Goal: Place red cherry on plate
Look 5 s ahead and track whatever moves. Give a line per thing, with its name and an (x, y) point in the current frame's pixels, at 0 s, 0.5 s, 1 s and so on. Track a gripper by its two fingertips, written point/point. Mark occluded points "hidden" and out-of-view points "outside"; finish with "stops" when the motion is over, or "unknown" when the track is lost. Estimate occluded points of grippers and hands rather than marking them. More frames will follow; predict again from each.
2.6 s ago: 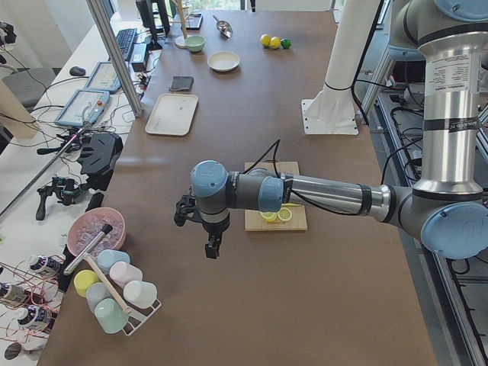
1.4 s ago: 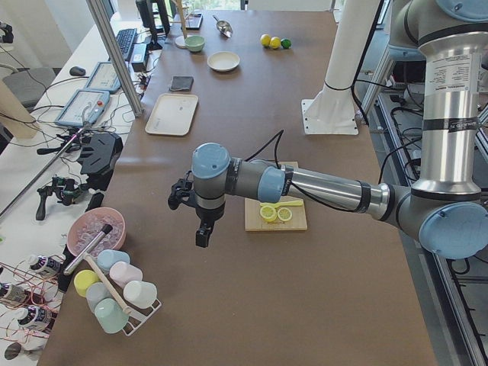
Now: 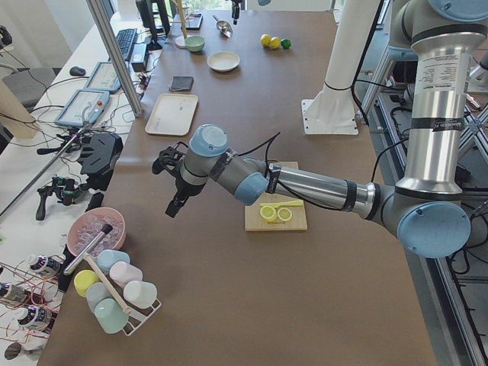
cream round plate: (223, 61) (223, 61) (223, 61) (224, 63) (221, 76) (224, 98) (231, 111) (235, 117) stops
robot's left gripper: (172, 215)/(187, 194) (173, 213)/(189, 194) (173, 213)/(189, 193) (173, 213)/(188, 193) (173, 213)/(189, 193) (174, 212)/(190, 192) (174, 212)/(190, 192) (177, 210)/(192, 189) (210, 190)/(217, 168) (240, 179)/(244, 159) (256, 180)/(259, 163)
robot's right gripper: (231, 21)/(229, 15) (224, 43)/(225, 38) (223, 52)/(224, 49) (223, 52)/(223, 51) (220, 61)/(220, 61) (227, 89)/(227, 89) (236, 100)/(236, 100) (233, 95)/(236, 91) (221, 63)/(223, 56) (214, 31)/(214, 25) (218, 11)/(216, 5)

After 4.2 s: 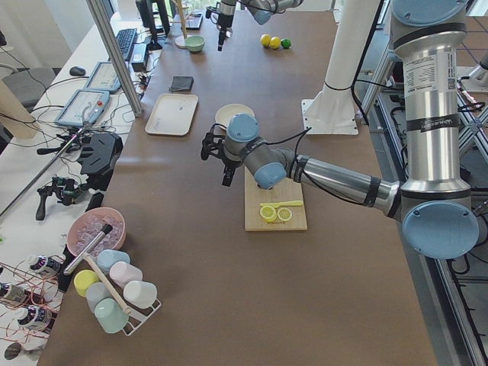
dark red cherry pair: hidden hidden hidden (264, 185) (262, 174) (260, 163) (243, 135) (234, 125) (229, 122) stops
robot's left gripper: (225, 182)/(230, 161) (247, 179)/(251, 161) (261, 182)/(264, 167) (267, 184)/(269, 174) (269, 181)/(269, 181) (265, 164)/(265, 163) (247, 132)/(247, 131) (232, 111)/(232, 110) (231, 109)/(231, 100) (229, 114)/(229, 98) (204, 133)/(210, 118)
robot's right gripper: (216, 49)/(217, 42) (215, 20)/(214, 15) (219, 9)/(217, 3) (220, 9)/(218, 3) (220, 9)/(218, 3) (221, 9)/(219, 3) (224, 9)/(223, 3) (228, 9)/(226, 3) (231, 7)/(229, 1) outside outside

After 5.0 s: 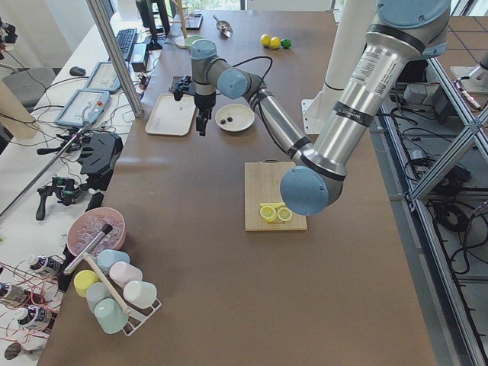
robot's left gripper: (203, 135)/(209, 120) (180, 198)/(194, 179) (200, 240)/(212, 215) (226, 261)/(231, 233) (245, 276)/(247, 247) (247, 281)/(249, 252) stops

